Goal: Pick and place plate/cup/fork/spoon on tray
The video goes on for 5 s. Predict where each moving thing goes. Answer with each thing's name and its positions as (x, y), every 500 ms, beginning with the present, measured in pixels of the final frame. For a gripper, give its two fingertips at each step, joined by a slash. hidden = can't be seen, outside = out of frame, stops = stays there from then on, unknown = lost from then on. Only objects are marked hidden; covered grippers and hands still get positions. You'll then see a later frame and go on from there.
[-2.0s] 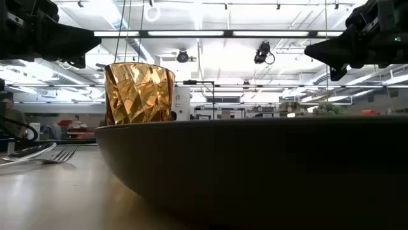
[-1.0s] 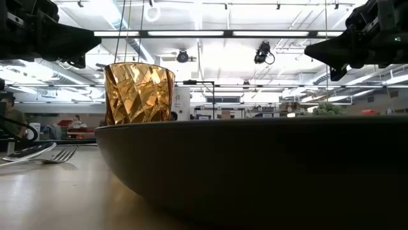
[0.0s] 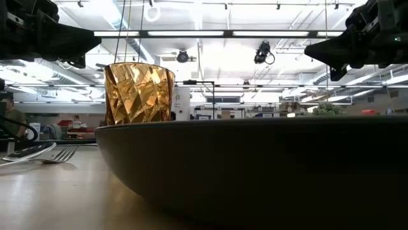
left black gripper: (101, 40)/(99, 42) (101, 40)/(99, 42) (101, 40)/(99, 42) (101, 35)/(100, 38) (98, 19)/(102, 27) (102, 18)/(107, 28) (119, 44)/(117, 51) (135, 71)/(126, 75) (147, 92)/(135, 93) (149, 100)/(141, 100) (151, 97)/(144, 96)

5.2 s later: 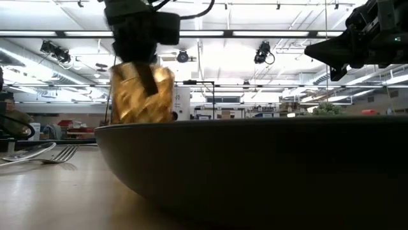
gold faceted cup: (143, 110) (217, 97) (246, 114) (252, 120) (254, 122) (257, 123) (257, 126) (257, 128) stops
left black gripper: (152, 95)/(146, 95) (207, 82)/(208, 80) (237, 101)/(239, 99) (242, 109)/(244, 107) (243, 112)/(246, 110) (245, 116)/(248, 114) (245, 117)/(250, 114) (244, 116)/(251, 112) (237, 112)/(244, 108) (232, 113)/(238, 110) (237, 119)/(245, 117)

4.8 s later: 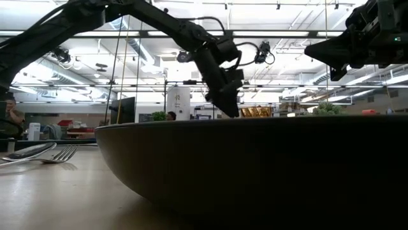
gold faceted cup: (257, 128) (263, 128) (266, 128) (270, 128) (275, 128) (275, 128) (275, 128) (278, 128) stops
left black gripper: (232, 118)/(238, 116) (243, 119)/(251, 118) (246, 118)/(250, 117) (250, 114)/(254, 113) (254, 111)/(258, 109) (251, 123)/(256, 120) (254, 123)/(261, 120) (245, 120)/(250, 117) (235, 117)/(240, 114) (217, 123)/(221, 120) (216, 117)/(219, 116)

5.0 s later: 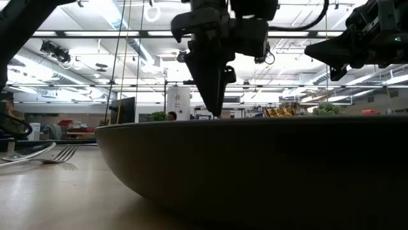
dark round plate: (274, 171) (274, 171) (274, 171) (274, 171) (274, 171) (288, 163) (301, 125) (270, 125) (260, 135) (265, 141) (268, 142)
left black gripper: (216, 117)/(219, 116) (199, 114)/(204, 112) (196, 115)/(208, 112) (200, 136)/(213, 131) (203, 153)/(217, 148) (211, 140)/(218, 137) (217, 113)/(223, 110) (211, 120)/(214, 117) (210, 131)/(213, 129) (208, 132)/(213, 130) (166, 121)/(171, 118)

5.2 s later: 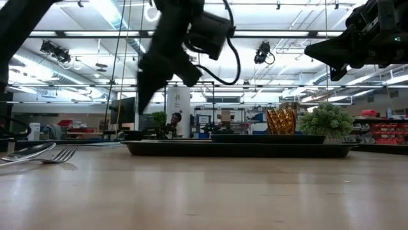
silver fork: (36, 159) (36, 159) (36, 159) (36, 159) (40, 158) (50, 154) (60, 150) (107, 134) (187, 114) (186, 135) hidden
left black gripper: (140, 115)/(143, 111) (128, 85)/(131, 84) (83, 93)/(91, 91) (43, 128)/(58, 127) (33, 156)/(50, 154) (46, 154)/(59, 153) (59, 152)/(68, 151) (108, 135)/(114, 134) (189, 112)/(193, 111) (190, 137)/(194, 137) (196, 145)/(200, 145)

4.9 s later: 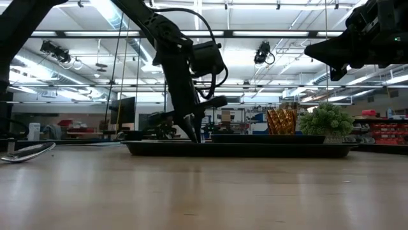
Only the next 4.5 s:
left black gripper: (196, 145)/(200, 144) (196, 146)/(199, 145) (190, 146)/(197, 145) (146, 130)/(152, 129) (92, 110)/(97, 109) (45, 107)/(48, 106) (8, 130)/(8, 128) (0, 150)/(0, 147) (0, 157)/(10, 153) (33, 134)/(49, 122)

